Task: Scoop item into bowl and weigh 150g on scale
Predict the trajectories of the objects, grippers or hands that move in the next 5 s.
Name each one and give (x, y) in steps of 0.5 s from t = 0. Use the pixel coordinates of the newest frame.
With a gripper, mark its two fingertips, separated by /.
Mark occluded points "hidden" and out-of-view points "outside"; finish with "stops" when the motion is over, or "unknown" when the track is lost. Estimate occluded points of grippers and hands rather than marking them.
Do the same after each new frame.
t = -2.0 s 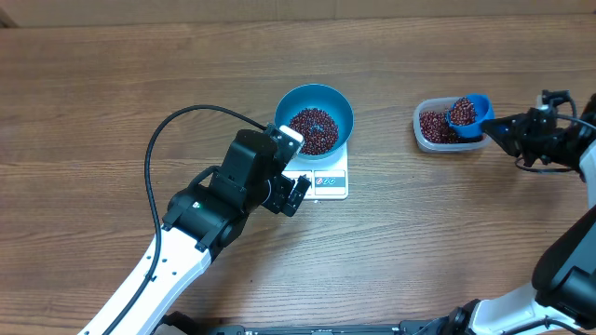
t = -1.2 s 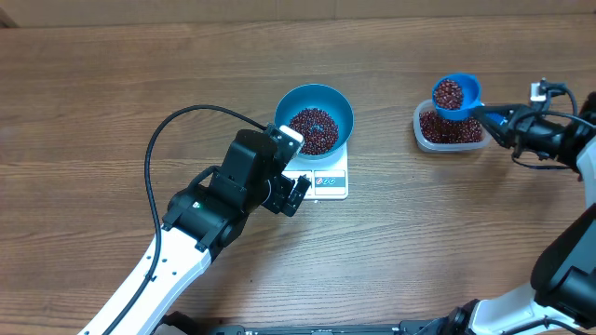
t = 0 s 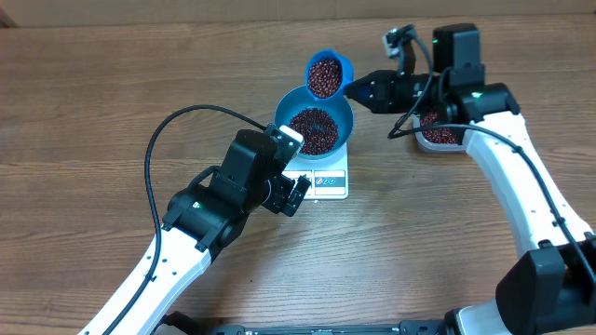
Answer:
blue measuring scoop: (332, 76) (333, 84) (333, 91) (331, 93) (329, 91) (331, 72) (378, 45) (447, 33) (484, 68) (480, 95) (466, 106)
robot's right gripper: (347, 92)/(347, 92) (335, 108)/(335, 108) (341, 107)/(341, 107) (343, 106)/(343, 106) (339, 103)/(339, 103) (339, 96)/(339, 96) (371, 56)/(371, 56) (449, 63)/(449, 63) (477, 97)/(477, 97) (467, 115)/(467, 115) (454, 122)/(454, 122)

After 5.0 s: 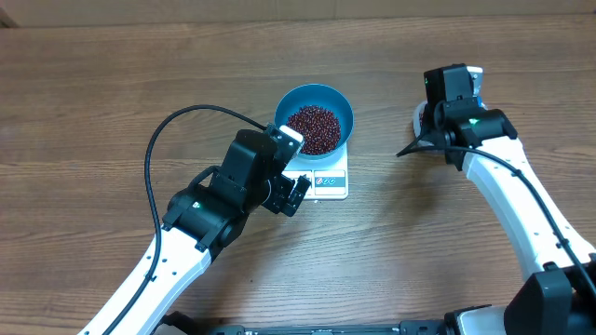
blue measuring scoop: (466, 106) (459, 110) (452, 115) (455, 118) (457, 119) (453, 120) (452, 120) (454, 121) (457, 122) (457, 117) (433, 106)
robot's right gripper: (454, 122)/(454, 122) (448, 124)/(448, 124) (443, 134)/(443, 134) (455, 133)/(455, 133) (456, 129)/(456, 129) (442, 137)/(442, 137) (435, 132)/(435, 132) (459, 136)/(459, 136) (467, 135)/(467, 135) (463, 130)/(463, 130) (451, 120)/(451, 120)

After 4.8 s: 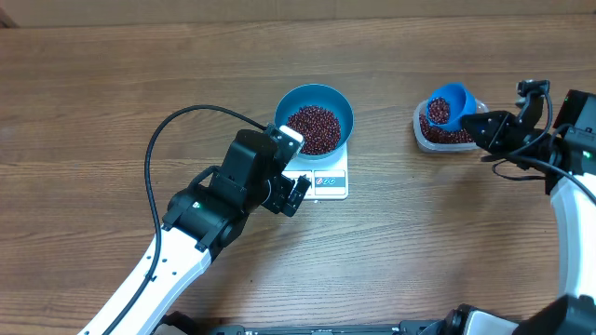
blue measuring scoop: (454, 108) (401, 104) (378, 99) (355, 94) (336, 89) (334, 89) stops
robot's right gripper: (462, 121)/(462, 121) (412, 117)/(412, 117) (368, 106)/(368, 106) (348, 111)/(348, 111) (346, 110)/(346, 110) stops

